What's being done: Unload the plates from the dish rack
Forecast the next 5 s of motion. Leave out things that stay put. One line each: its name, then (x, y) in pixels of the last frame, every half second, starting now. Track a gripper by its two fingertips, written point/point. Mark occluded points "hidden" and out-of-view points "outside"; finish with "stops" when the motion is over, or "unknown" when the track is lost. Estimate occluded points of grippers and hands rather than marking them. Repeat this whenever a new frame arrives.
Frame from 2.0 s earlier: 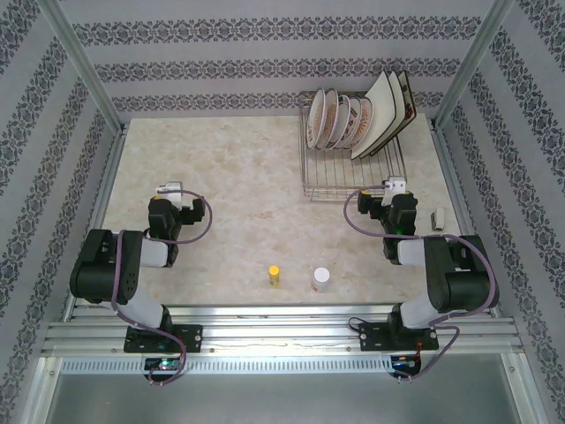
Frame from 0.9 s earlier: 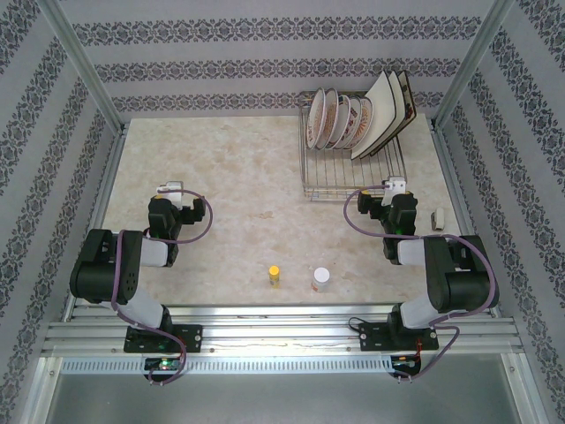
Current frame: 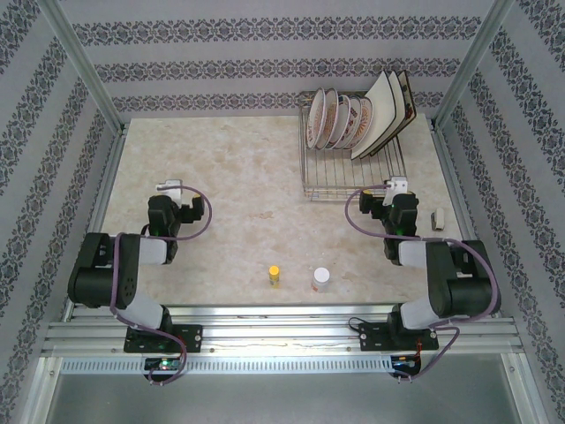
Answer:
white plate with orange sunburst pattern: (315, 118) (315, 118) (315, 118) (315, 118) (315, 118) (315, 118) (315, 118) (315, 118) (316, 114) (313, 98) (286, 132)
robot's left gripper: (166, 196)/(196, 196) (158, 182)/(190, 180) (154, 186)/(188, 182) (160, 190)/(193, 186) (163, 191)/(195, 188) (162, 189)/(195, 187) (163, 195)/(195, 195) (161, 192)/(193, 193) stops
robot's right gripper: (368, 191)/(398, 192) (371, 198)/(404, 201) (352, 158)/(389, 158) (312, 111)/(347, 109) (307, 108)/(334, 108) (307, 110)/(329, 112) (309, 112)/(326, 114) (324, 113)/(327, 113) (324, 113)/(327, 113) (339, 81)/(341, 82) (300, 140)/(301, 141)

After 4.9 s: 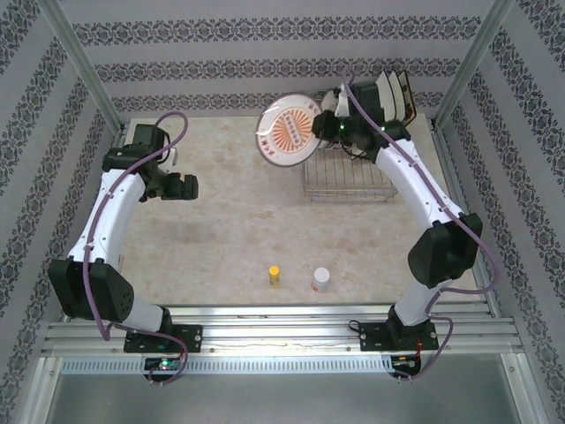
white plate with orange sunburst pattern: (290, 130) (272, 140) (253, 149) (242, 157) (237, 156) (225, 161) (186, 150) (168, 148) (164, 150) (160, 149) (160, 151)
robot's left gripper: (156, 194)/(190, 194) (172, 184)/(204, 183) (206, 173)/(229, 170) (215, 172)/(226, 168) (217, 167)/(218, 166) (209, 172)/(210, 171) (166, 162)/(167, 160) (158, 168)/(159, 166) (158, 166)/(158, 165) (153, 164)/(154, 162) (151, 169)/(154, 161)
robot's right gripper: (314, 126)/(315, 127) (279, 152)/(280, 153) (275, 150)/(276, 151) (265, 156)/(266, 157) (261, 156)/(262, 157) (254, 148)/(277, 154) (332, 147)/(367, 146) (357, 165)/(393, 163) (358, 170)/(394, 168) (354, 173)/(389, 171) (354, 171)/(389, 170)

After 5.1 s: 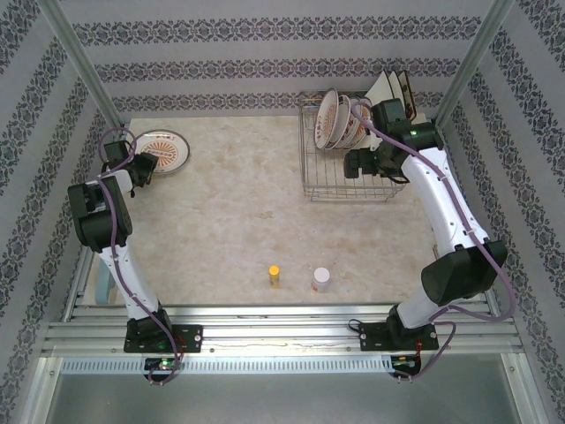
white plate with orange sunburst pattern: (328, 118) (328, 118) (328, 118) (328, 118) (328, 118) (328, 118) (328, 118) (328, 118) (332, 115) (325, 128) (301, 157)
robot's left gripper: (150, 171)/(154, 161) (135, 179)/(150, 156) (123, 165)/(150, 148) (161, 195)/(195, 193) (162, 199)/(197, 201) (160, 198)/(195, 200) (158, 197)/(193, 199) (159, 197)/(194, 199) stops
robot's right gripper: (354, 171)/(388, 170) (353, 173)/(388, 172) (344, 151)/(379, 149) (319, 112)/(352, 110) (318, 119)/(346, 117) (318, 116)/(340, 116) (327, 114)/(337, 114) (335, 115)/(337, 115) (343, 110)/(344, 110) (351, 108)/(353, 108) (314, 171)/(315, 171)

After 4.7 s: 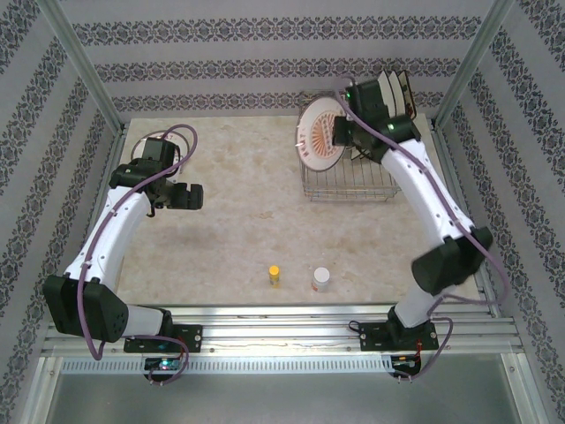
white plate with orange sunburst pattern: (322, 133) (286, 173) (268, 182) (257, 178) (248, 175) (230, 167) (185, 147) (162, 142) (157, 141) (158, 145) (159, 146)
robot's left gripper: (160, 199)/(195, 201) (165, 198)/(199, 200) (191, 194)/(220, 192) (216, 190)/(234, 184) (225, 181)/(225, 180) (217, 178)/(218, 177) (170, 163)/(171, 162) (150, 157)/(150, 156) stops
robot's right gripper: (344, 130)/(346, 130) (306, 184)/(307, 185) (296, 183)/(296, 183) (277, 180)/(278, 180) (275, 178)/(276, 178) (265, 162)/(284, 172) (329, 168)/(363, 171) (352, 193)/(387, 194) (347, 193)/(382, 193) (343, 191)/(377, 192) (341, 192)/(374, 193)

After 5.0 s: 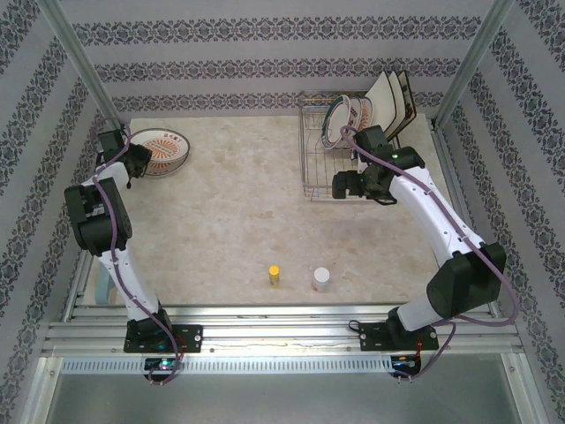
white plate with green and red rim: (337, 122) (337, 122) (337, 122) (337, 122) (337, 122) (337, 122) (337, 122) (337, 122) (337, 122) (339, 118) (340, 109)
robot's left gripper: (146, 158)/(148, 154) (142, 167)/(152, 151) (143, 169)/(160, 153) (148, 168)/(171, 155) (145, 171)/(172, 160) (166, 156)/(199, 156) (171, 179)/(204, 181) stops
robot's right gripper: (341, 192)/(374, 193) (344, 192)/(378, 194) (346, 193)/(380, 196) (348, 193)/(381, 196) (346, 189)/(380, 192) (337, 139)/(368, 139) (331, 126)/(354, 125) (334, 122)/(350, 122) (340, 121)/(344, 121) (343, 120)/(344, 120) (352, 107)/(353, 107)

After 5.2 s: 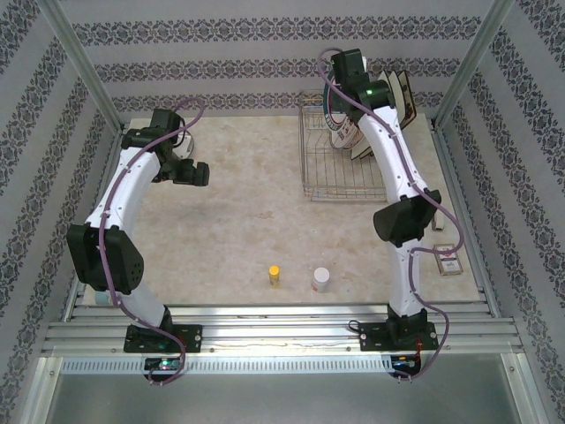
white plate with green and red rim: (338, 98) (334, 129) (308, 170) (293, 174) (281, 170) (267, 167) (259, 163) (257, 158) (242, 148) (221, 135) (203, 133)
robot's left gripper: (169, 178)/(201, 181) (170, 178)/(202, 181) (171, 177)/(203, 180) (184, 177)/(214, 178) (225, 178)/(240, 167) (232, 170)/(241, 160) (235, 168)/(239, 162) (237, 165)/(238, 165) (234, 160)/(235, 160) (200, 147)/(201, 146) (175, 146)/(176, 145)
robot's right gripper: (351, 99)/(352, 99) (354, 126)/(355, 126) (325, 179)/(326, 179) (315, 181)/(315, 181) (307, 181)/(307, 182) (286, 174)/(286, 174) (280, 166)/(281, 167) (278, 164)/(278, 165) (292, 157)/(311, 169) (339, 179)/(369, 185) (348, 189)/(381, 193)

